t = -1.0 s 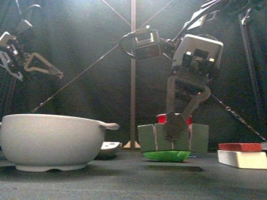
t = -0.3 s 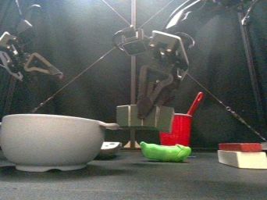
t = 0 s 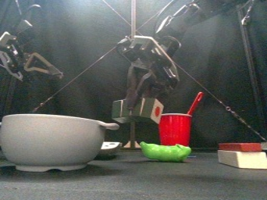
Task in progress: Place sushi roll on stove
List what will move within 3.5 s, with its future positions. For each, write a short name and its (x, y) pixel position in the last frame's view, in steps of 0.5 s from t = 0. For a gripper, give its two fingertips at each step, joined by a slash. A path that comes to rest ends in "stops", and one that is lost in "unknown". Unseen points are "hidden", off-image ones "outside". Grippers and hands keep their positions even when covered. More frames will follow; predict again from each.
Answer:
green toy sushi roll: (137, 111) (126, 94) (113, 113) (109, 121) (106, 127) (104, 130) (102, 133) (101, 134)
right gripper: (130, 109)/(142, 112) (115, 92)/(132, 97) (104, 110)/(120, 118) (101, 118)/(116, 126) (98, 123)/(113, 131) (96, 126)/(111, 134) (94, 127)/(110, 136) (90, 125)/(112, 138)

